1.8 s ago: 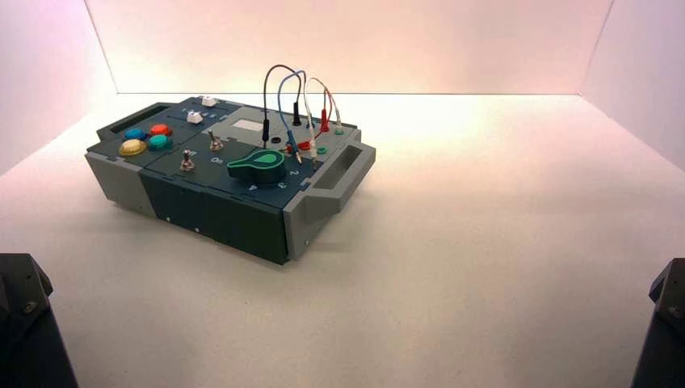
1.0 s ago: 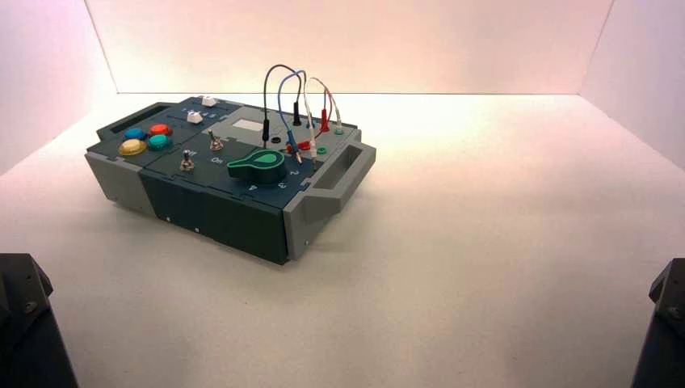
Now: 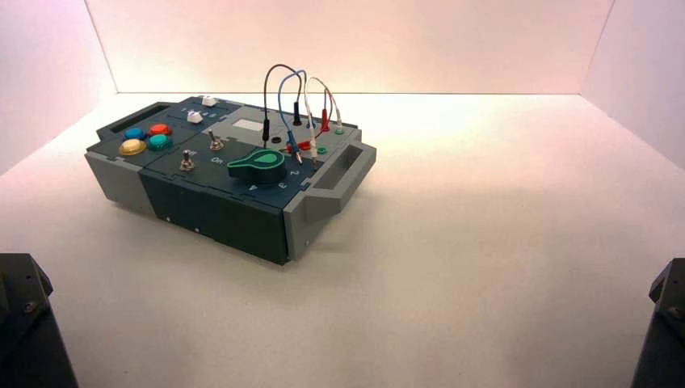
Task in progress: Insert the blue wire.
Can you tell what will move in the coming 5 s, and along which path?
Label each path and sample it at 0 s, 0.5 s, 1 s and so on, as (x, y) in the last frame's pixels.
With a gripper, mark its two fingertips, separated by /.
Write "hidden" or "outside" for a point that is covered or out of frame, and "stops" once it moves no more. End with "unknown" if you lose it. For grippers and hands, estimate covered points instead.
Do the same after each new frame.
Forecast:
robot's left gripper: outside outside outside (92, 38)/(128, 44) (125, 29)/(153, 28) (118, 9)/(146, 8) outside outside outside outside outside
robot's right gripper: outside outside (359, 8)/outside (324, 39)/(362, 26) (294, 48)/(332, 34) (264, 69)/(303, 52) (265, 102)/(301, 82) (272, 117)/(305, 94) (273, 125)/(304, 101) (276, 133)/(306, 108) (278, 137)/(306, 111)

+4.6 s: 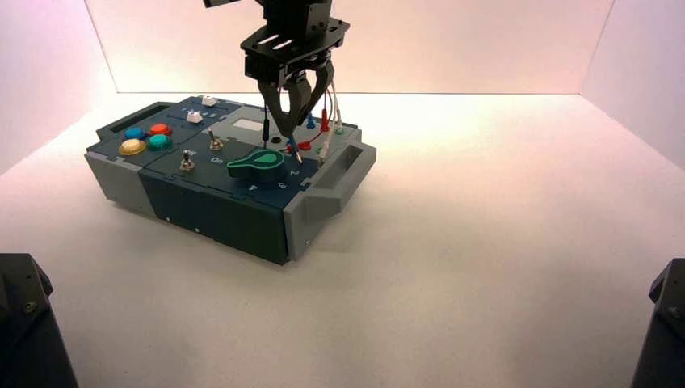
blue wire: (294, 116) (297, 116) (299, 116) (302, 116) (305, 113) (304, 109) (301, 104) stops
robot's right gripper: (276, 134)/(306, 108) (277, 138)/(305, 111) (283, 137)/(309, 113) (287, 140)/(308, 119) (301, 135)/(304, 133) (300, 119)/(303, 117) (287, 104)/(287, 104) (280, 100)/(281, 100) (275, 106)/(275, 106) (277, 113)/(277, 113) (280, 115)/(280, 115)

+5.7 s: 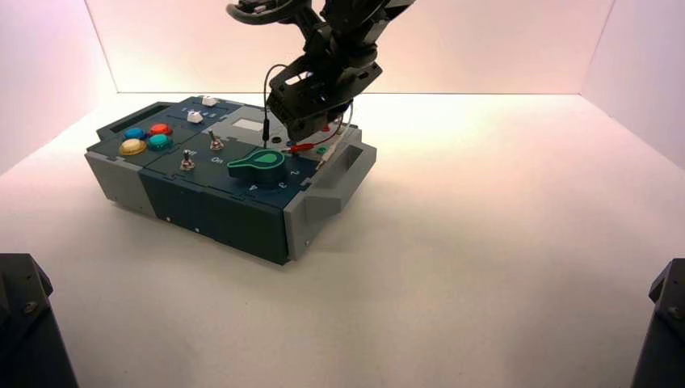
robot's right gripper: (291, 134)/(302, 127) (293, 132)/(298, 129) (292, 119)/(296, 116) (294, 112)/(298, 109) (295, 123)/(300, 119) (293, 125)/(297, 121) (290, 126)/(295, 122) (291, 132)/(296, 129) (291, 137)/(296, 134) (276, 147)/(313, 120) (278, 139)/(310, 116)

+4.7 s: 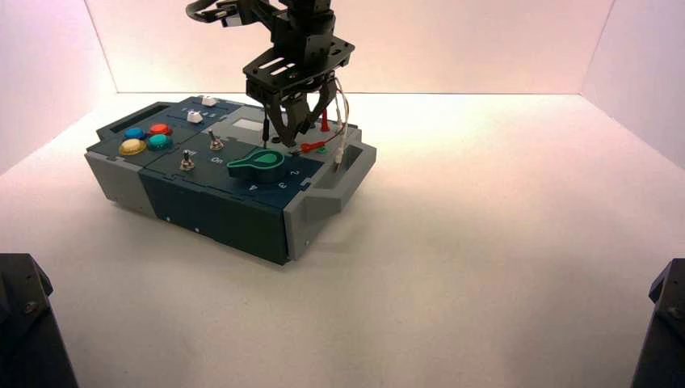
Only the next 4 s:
robot's right gripper: (275, 144)/(312, 117) (277, 137)/(309, 114) (277, 131)/(306, 111) (284, 124)/(298, 114) (290, 121)/(293, 119) (291, 128)/(294, 126) (283, 136)/(305, 121) (289, 119)/(315, 101) (290, 89)/(318, 73)

